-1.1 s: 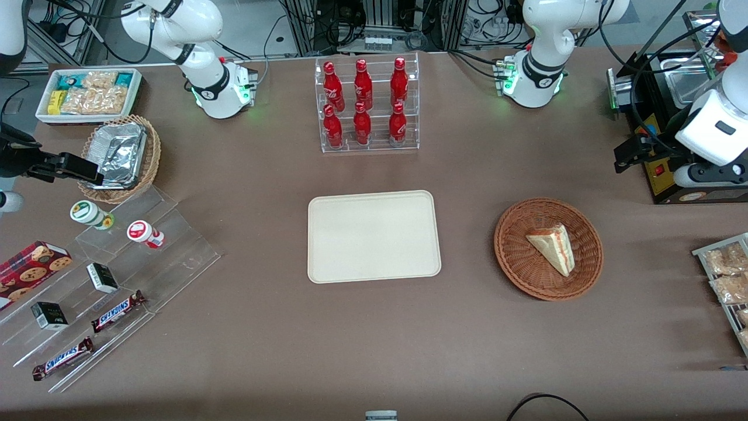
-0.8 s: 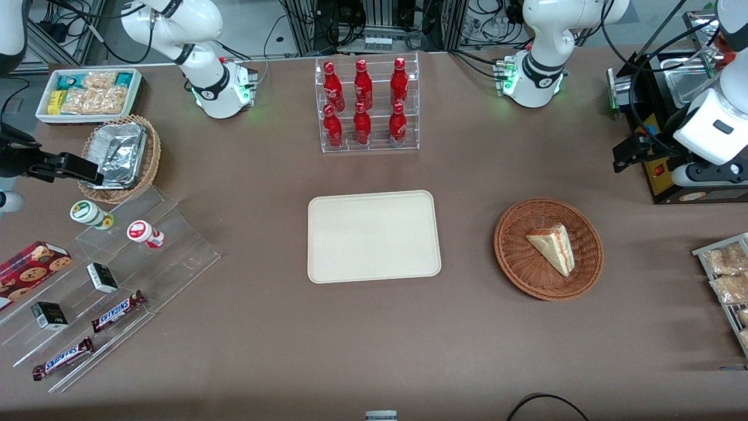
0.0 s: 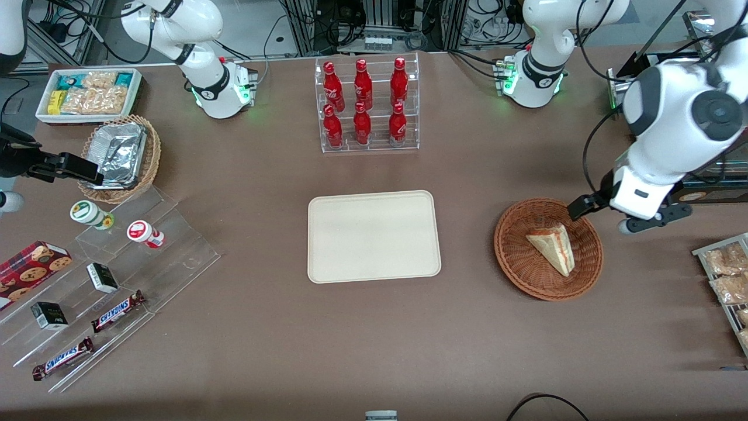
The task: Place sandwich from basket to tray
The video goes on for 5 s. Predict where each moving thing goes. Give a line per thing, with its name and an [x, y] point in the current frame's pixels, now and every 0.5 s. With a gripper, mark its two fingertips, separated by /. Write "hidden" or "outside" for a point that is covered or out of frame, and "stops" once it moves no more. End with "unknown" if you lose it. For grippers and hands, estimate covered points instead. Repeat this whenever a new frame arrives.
triangular sandwich: [553, 248] [553, 248] [553, 248] [553, 248] [553, 248] [554, 251] [553, 241] [501, 229] [425, 229] [389, 230] [378, 230]
gripper: [573, 218]/[608, 206] [557, 225]/[584, 210] [547, 232]/[570, 217] [544, 239]/[566, 222] [543, 241]/[564, 226] [551, 243]/[558, 237] [562, 229]/[566, 227] [500, 209]/[506, 207] [416, 205]/[421, 204] [371, 212]/[376, 212] [370, 215]/[374, 214]

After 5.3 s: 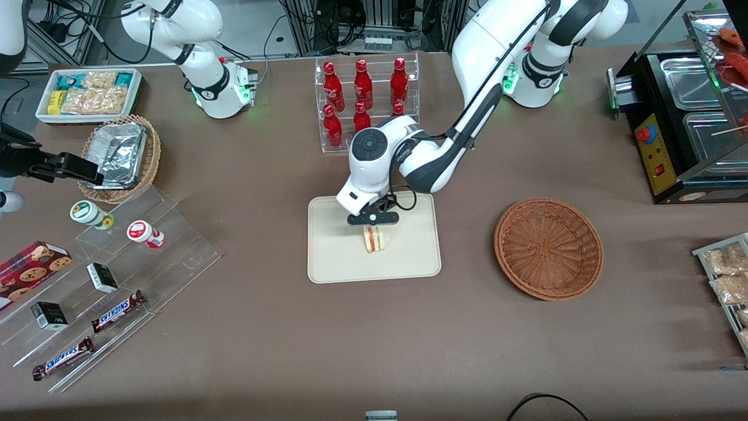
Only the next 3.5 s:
gripper: [369, 214]/[374, 214] [364, 217]/[375, 216] [363, 214]/[396, 210] [428, 206]/[466, 194] [527, 183]/[573, 176] [579, 171]/[629, 169] [607, 172]/[658, 170] [630, 170]/[682, 167]

